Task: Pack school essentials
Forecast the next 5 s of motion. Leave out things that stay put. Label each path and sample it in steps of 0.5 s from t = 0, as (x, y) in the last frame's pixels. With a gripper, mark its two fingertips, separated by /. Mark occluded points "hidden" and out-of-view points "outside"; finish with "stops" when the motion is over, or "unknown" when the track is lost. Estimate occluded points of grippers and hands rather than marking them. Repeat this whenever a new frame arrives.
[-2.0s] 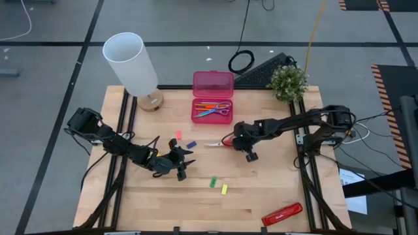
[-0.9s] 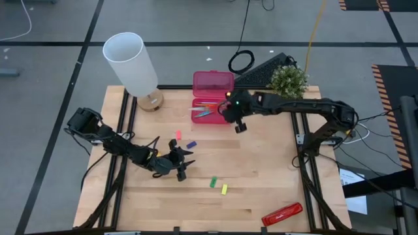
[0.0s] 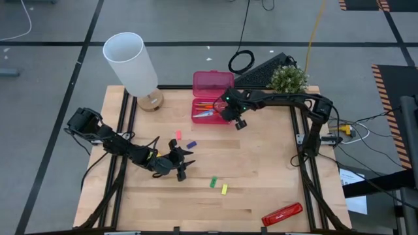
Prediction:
purple eraser: (191, 145) (191, 145) (191, 145) (191, 145) (191, 145) (191, 145) (192, 145) (194, 144) (204, 129) (205, 115) (201, 110)
robot's left gripper: (193, 154)/(195, 161) (193, 154)/(195, 161) (193, 154)/(195, 161) (190, 148)/(193, 157) (189, 140)/(192, 150) (188, 143)/(192, 150) (189, 145)/(191, 148) (192, 143)/(193, 146) (203, 132)/(204, 136) (204, 109)/(206, 112) (202, 108)/(203, 112)
robot's right gripper: (225, 117)/(225, 116) (224, 114)/(223, 112) (223, 117)/(222, 112) (230, 141)/(230, 135) (243, 144)/(242, 138) (247, 146)/(247, 139) (247, 146)/(247, 139) (248, 147)/(248, 140) (248, 147)/(247, 140) (247, 148)/(247, 142) (245, 150)/(245, 144)

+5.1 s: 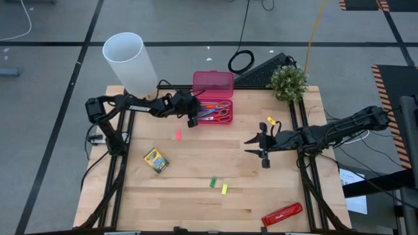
green eraser: (213, 182) (213, 182) (213, 182) (213, 182) (213, 182) (213, 182) (213, 182) (213, 182) (212, 179) (206, 160) (207, 128)
robot's left gripper: (201, 107)/(202, 111) (199, 108)/(200, 113) (199, 104)/(202, 112) (195, 107)/(197, 116) (191, 116)/(193, 125) (191, 119)/(192, 128) (191, 119)/(192, 128) (191, 119)/(192, 128) (191, 119)/(192, 128) (185, 121)/(187, 130) (183, 121)/(185, 129)
robot's right gripper: (245, 150)/(244, 144) (243, 148)/(243, 141) (233, 149)/(232, 143) (219, 168)/(217, 160) (214, 184)/(209, 176) (214, 184)/(209, 177) (215, 184)/(210, 178) (214, 183)/(212, 180) (213, 181)/(211, 178) (207, 163)/(206, 160) (207, 130)/(206, 126)

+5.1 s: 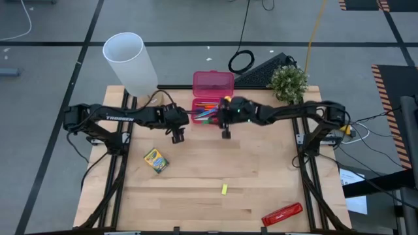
green eraser: (207, 121) (205, 101) (203, 99) (201, 105) (204, 106) stops
robot's left gripper: (183, 120)/(184, 128) (183, 120)/(184, 126) (183, 124)/(184, 129) (182, 123)/(183, 129) (182, 123)/(184, 129) (181, 124)/(182, 129) (182, 124)/(183, 129) (182, 128)/(184, 134) (185, 131)/(188, 136) stops
robot's right gripper: (208, 123)/(208, 120) (206, 100)/(207, 97) (202, 101)/(203, 98) (201, 105)/(202, 102) (202, 106)/(204, 100) (214, 123)/(214, 116) (230, 152)/(228, 145) (232, 172)/(228, 163) (231, 189)/(224, 181) (228, 193)/(220, 187) (227, 192)/(222, 189)

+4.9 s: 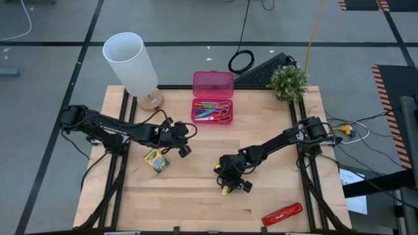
yellow eraser: (225, 190) (225, 191) (223, 187) (217, 173) (214, 149) (211, 125) (207, 104) (202, 99) (202, 98) (204, 103) (201, 111)
robot's right gripper: (227, 193)/(221, 188) (226, 191)/(223, 189) (224, 189)/(221, 187) (217, 177)/(215, 174) (212, 155)/(211, 152) (209, 129)/(208, 125) (208, 104)/(209, 101) (200, 97)/(200, 94) (202, 96)/(203, 93) (204, 101)/(206, 97) (212, 108)/(213, 101)

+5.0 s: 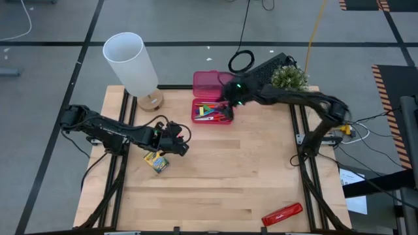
pink eraser: (178, 135) (178, 135) (178, 135) (179, 134) (180, 134) (181, 134) (184, 131) (189, 122) (194, 112) (198, 105) (198, 104)
robot's left gripper: (179, 132)/(184, 136) (174, 138)/(182, 140) (176, 139)/(184, 140) (175, 136)/(183, 137) (176, 134)/(183, 135) (178, 135)/(182, 135) (182, 131)/(185, 132) (188, 123)/(191, 125) (193, 110)/(195, 113) (197, 101)/(198, 104) (198, 103)/(199, 107)
robot's right gripper: (212, 108)/(213, 101) (239, 133)/(240, 125) (244, 137)/(245, 128) stops

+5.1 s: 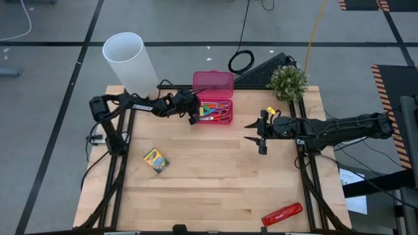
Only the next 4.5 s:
robot's left gripper: (199, 104)/(200, 107) (198, 104)/(200, 107) (197, 103)/(200, 110) (186, 124)/(189, 132) (172, 157)/(170, 167) (164, 158)/(157, 174) (163, 160)/(155, 176) (163, 155)/(153, 169) stops

